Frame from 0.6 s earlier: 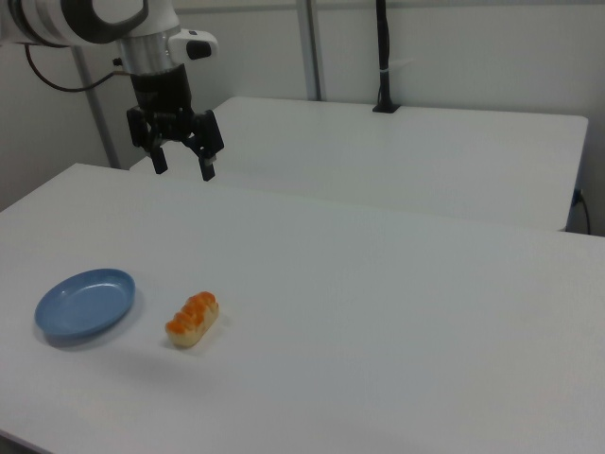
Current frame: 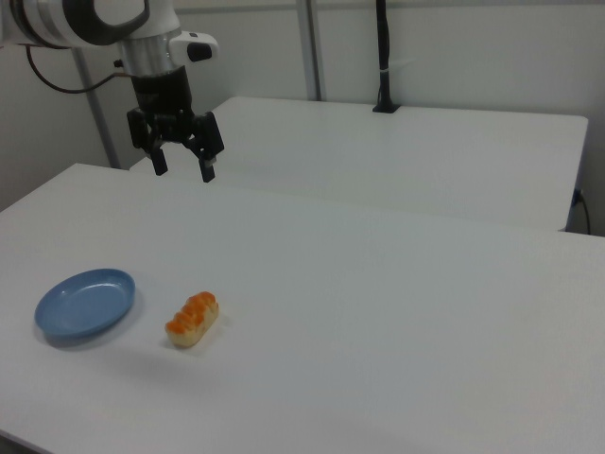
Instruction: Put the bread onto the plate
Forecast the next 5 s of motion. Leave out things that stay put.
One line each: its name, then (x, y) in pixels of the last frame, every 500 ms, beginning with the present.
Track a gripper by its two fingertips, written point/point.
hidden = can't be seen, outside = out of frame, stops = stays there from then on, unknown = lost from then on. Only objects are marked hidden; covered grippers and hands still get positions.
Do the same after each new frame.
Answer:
orange-topped bread roll: (193, 319) (193, 319) (193, 319) (193, 319) (194, 320) (166, 292) (133, 268) (113, 286) (102, 295) stops
gripper: (208, 180)/(165, 175) (210, 199)/(169, 191) (224, 250)/(186, 241) (210, 301)/(172, 293) (210, 323)/(181, 319) (195, 311)/(183, 309) (129, 266)/(117, 264) (94, 288)/(82, 287) (112, 286)/(79, 285) (127, 232)/(94, 230) (195, 206)/(159, 202)

